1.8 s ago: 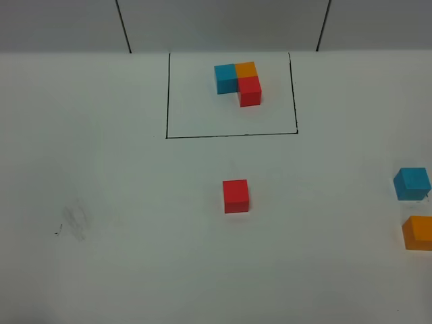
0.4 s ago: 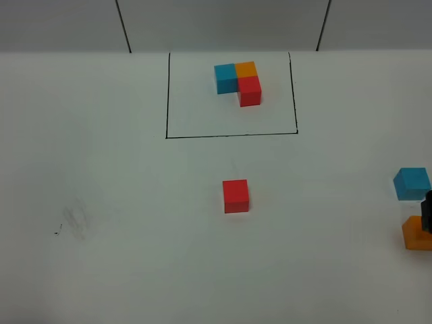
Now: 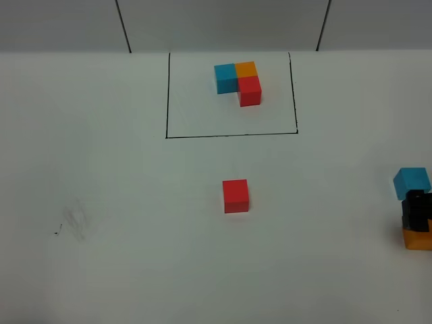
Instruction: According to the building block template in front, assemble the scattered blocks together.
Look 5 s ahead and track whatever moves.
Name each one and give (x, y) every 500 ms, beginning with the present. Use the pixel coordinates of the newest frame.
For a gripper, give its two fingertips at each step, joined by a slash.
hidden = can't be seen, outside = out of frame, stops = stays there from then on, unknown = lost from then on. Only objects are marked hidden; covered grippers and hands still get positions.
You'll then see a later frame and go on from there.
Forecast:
orange cube: (421, 233) (421, 233) (421, 233) (422, 233) (424, 229) (428, 212) (421, 177) (380, 154) (323, 145) (266, 135) (249, 145)
black robot gripper: (418, 229)/(431, 229) (410, 234)/(431, 234) (404, 237)/(431, 237) (407, 240)/(431, 239) (412, 235)/(431, 233) (421, 217)/(431, 216) (414, 183)/(428, 186) (371, 162)/(393, 165) (316, 154)/(338, 153) (260, 147)/(282, 141) (241, 154)/(265, 149)

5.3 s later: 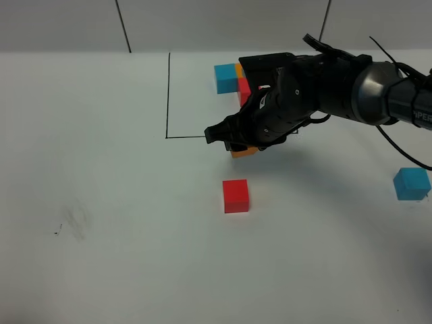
orange cube: (243, 141) (237, 147) (237, 148) (236, 149) (236, 153) (238, 155) (240, 160) (238, 167) (236, 172) (237, 176) (237, 180)
black robot gripper: (234, 148)/(259, 144) (225, 153)/(252, 151) (224, 154)/(251, 152) (223, 155)/(250, 153) (222, 159)/(250, 157) (224, 161)/(252, 159) (226, 165)/(255, 164) (223, 172)/(252, 170) (222, 177)/(251, 175) (222, 181)/(251, 180) (223, 186)/(252, 184)

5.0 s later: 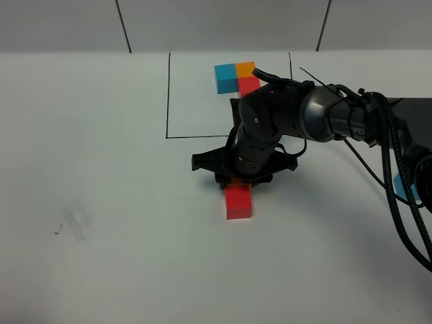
black robot gripper: (223, 186)/(252, 184) (224, 185)/(255, 182) (221, 185)/(259, 181) (213, 189)/(267, 177) (212, 175)/(271, 160) (247, 164)/(301, 137) (288, 164)/(342, 138) (328, 165)/(384, 142) (366, 167)/(423, 149) (381, 179)/(431, 171) (387, 183)/(431, 178)

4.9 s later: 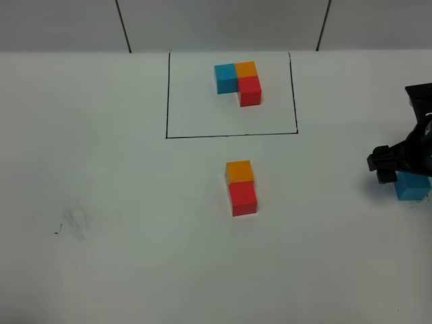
blue cube: (412, 184) (412, 184) (408, 184) (405, 183) (396, 155) (357, 144) (307, 148) (257, 152) (203, 152) (184, 162) (183, 175)
black robot gripper: (387, 182)/(431, 176) (386, 189)/(431, 184) (391, 192)/(425, 189) (393, 193)/(421, 190) (386, 168)/(413, 164) (352, 160)/(371, 150) (307, 166)/(316, 147) (262, 171)/(260, 145) (208, 169)/(203, 142) (191, 177)/(184, 152) (191, 189)/(183, 165)

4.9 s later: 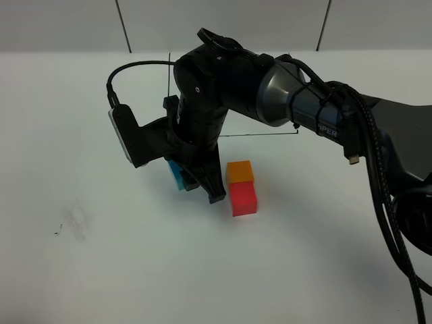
blue cube: (184, 173) (181, 180) (181, 187) (183, 192) (184, 194) (189, 190) (191, 188) (196, 187) (201, 187) (205, 184) (208, 182)
black robot gripper: (191, 187)/(184, 163) (189, 195)/(181, 170) (189, 201)/(181, 177) (192, 206)/(184, 182) (192, 208)/(184, 184) (196, 204)/(189, 179) (195, 201)/(191, 177) (199, 202)/(196, 177) (203, 202)/(201, 177) (207, 200)/(205, 175) (210, 199)/(208, 173)

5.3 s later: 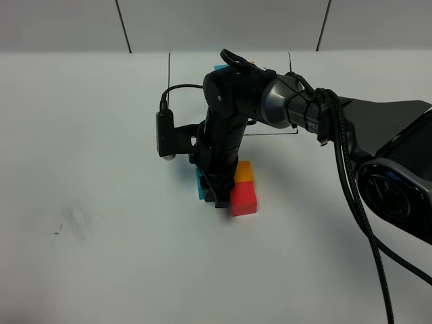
blue cube: (209, 182) (209, 182) (209, 182) (209, 182) (211, 185) (212, 185) (212, 181) (218, 177) (220, 179) stops
black robot gripper: (211, 199)/(209, 173) (210, 198)/(209, 172) (209, 198)/(209, 172) (209, 198)/(209, 172) (212, 201)/(211, 175) (212, 201)/(212, 176) (213, 197)/(212, 172) (219, 193)/(218, 167) (221, 195)/(220, 169) stops

